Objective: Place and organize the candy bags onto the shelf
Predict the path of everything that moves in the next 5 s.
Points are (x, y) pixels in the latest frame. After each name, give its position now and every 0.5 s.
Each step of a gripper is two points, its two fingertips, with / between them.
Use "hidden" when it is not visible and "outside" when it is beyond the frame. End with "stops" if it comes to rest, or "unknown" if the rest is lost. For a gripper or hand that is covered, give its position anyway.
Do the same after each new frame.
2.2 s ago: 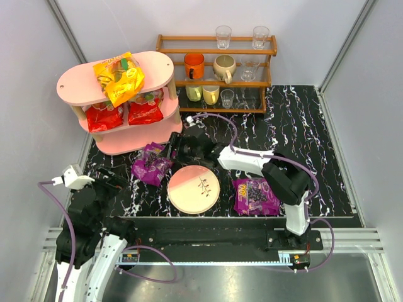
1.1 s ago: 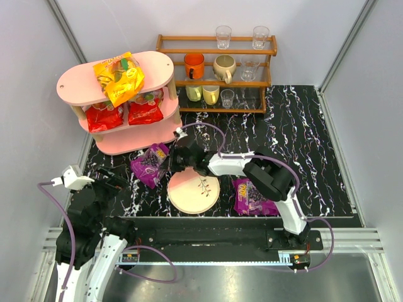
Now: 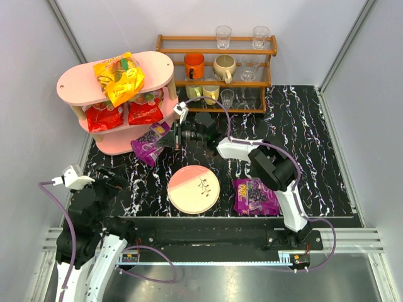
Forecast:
purple candy bag: (151, 144) (153, 138) (154, 136) (156, 136) (157, 136) (157, 136) (156, 136) (155, 136) (153, 136) (152, 135) (149, 136)
robot's right gripper: (158, 143)/(158, 143) (160, 134)/(160, 134) (166, 137)/(171, 135) (179, 134)/(179, 134) (176, 130)/(176, 130) (177, 132)/(177, 132) (174, 129)/(174, 129) (168, 129)/(168, 129) (164, 126)/(164, 126) (168, 134)/(168, 134) (169, 132)/(169, 132)

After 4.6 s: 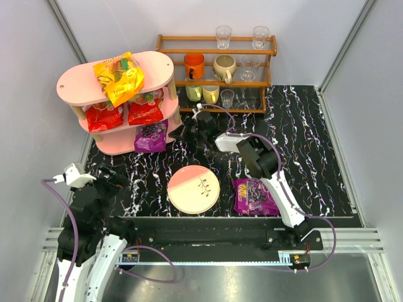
purple candy bag: (152, 135) (149, 136) (146, 136) (143, 138) (142, 138) (142, 138) (142, 138) (144, 137) (145, 137) (141, 138) (131, 139)
robot's left gripper: (105, 177)/(122, 165) (104, 179)/(122, 166) (104, 179)/(122, 166) (110, 175)/(127, 162) (122, 164)/(138, 154) (108, 158)/(124, 146) (116, 155)/(130, 145) (122, 145)/(131, 139) (129, 143)/(132, 140) (127, 143)/(127, 143) (113, 144)/(113, 144)
robot's right gripper: (170, 135)/(170, 135) (168, 131)/(168, 131) (158, 130)/(158, 130) (168, 142)/(171, 143) (198, 129)/(202, 130) (207, 138)/(212, 140) (211, 135)/(215, 137) (213, 136)/(217, 138) stops

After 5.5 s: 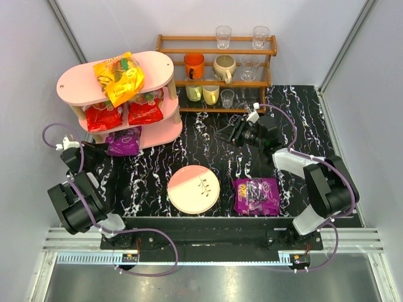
purple candy bag: (256, 196) (256, 196) (256, 196) (256, 196) (256, 196) (255, 195) (253, 184) (248, 176) (243, 177) (243, 181) (243, 184)
robot's left gripper: (107, 143)/(107, 143) (102, 142)/(102, 142) (100, 144)/(103, 139) (98, 150)/(106, 137) (104, 155)/(114, 144) (107, 156)/(115, 144) (108, 155)/(116, 144) (111, 153)/(119, 143) (113, 153)/(120, 142) stops
robot's right gripper: (215, 134)/(219, 136) (215, 134)/(219, 137) (216, 134)/(220, 137) (235, 131)/(250, 140) (261, 173)/(277, 185) (263, 189)/(275, 199) (272, 175)/(272, 175) (247, 163)/(253, 173) (254, 163)/(262, 166) (246, 173)/(258, 178) (243, 186)/(253, 191)

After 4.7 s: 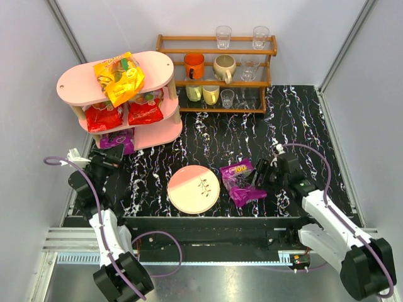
purple candy bag: (243, 183) (244, 185) (245, 182) (234, 170) (205, 153) (178, 141) (161, 136) (155, 135) (153, 132) stops
robot's right gripper: (244, 181)/(255, 186) (252, 180)/(267, 189) (250, 187)/(251, 187) (245, 168)/(245, 168) (195, 141)/(195, 141) (175, 129)/(175, 129) (168, 129)/(168, 129) (160, 129)/(160, 129) (161, 126)/(161, 126) (159, 125)/(160, 126) (164, 134)/(171, 138)

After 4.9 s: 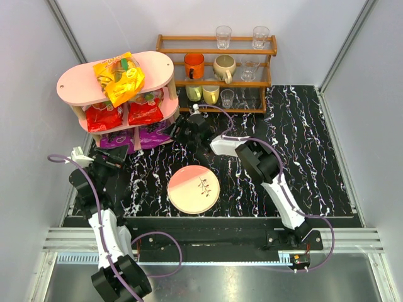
robot's left gripper: (120, 155)/(126, 145) (116, 154)/(123, 142) (109, 157)/(121, 144) (90, 125)/(109, 116) (73, 95)/(91, 83) (74, 89)/(92, 77) (74, 90)/(94, 79) (72, 93)/(93, 82) (78, 87)/(97, 79) (79, 83)/(99, 76) (79, 80)/(99, 73)
robot's right gripper: (163, 133)/(170, 137) (182, 135)/(190, 138) (220, 137)/(238, 139) (191, 87)/(211, 83) (161, 66)/(178, 59) (159, 65)/(175, 60) (159, 65)/(160, 64) (152, 69)/(152, 69) (143, 75)/(143, 75) (136, 82)/(136, 82) (134, 80)/(134, 80)

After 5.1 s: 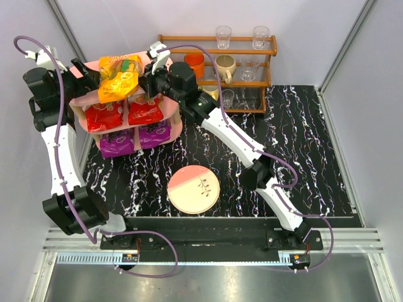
yellow candy bag: (120, 78) (121, 76) (121, 75) (121, 75) (121, 75) (121, 75) (122, 74) (123, 72) stops
robot's left gripper: (80, 79)/(99, 72) (81, 77)/(99, 70) (76, 77)/(96, 68) (65, 76)/(91, 72) (108, 74)/(127, 70) (112, 67)/(130, 65) (111, 66)/(130, 63) (110, 64)/(131, 61) (79, 46)/(108, 43) (80, 62)/(106, 57) (69, 70)/(94, 64)
robot's right gripper: (135, 80)/(135, 80) (142, 74)/(142, 74) (145, 72)/(145, 72) (175, 63)/(181, 60) (218, 115)/(218, 115) (220, 123)/(221, 123) (219, 125)/(220, 125) (218, 126)/(220, 126) (220, 126)/(222, 125) (221, 130)/(224, 129) (219, 132)/(222, 130)

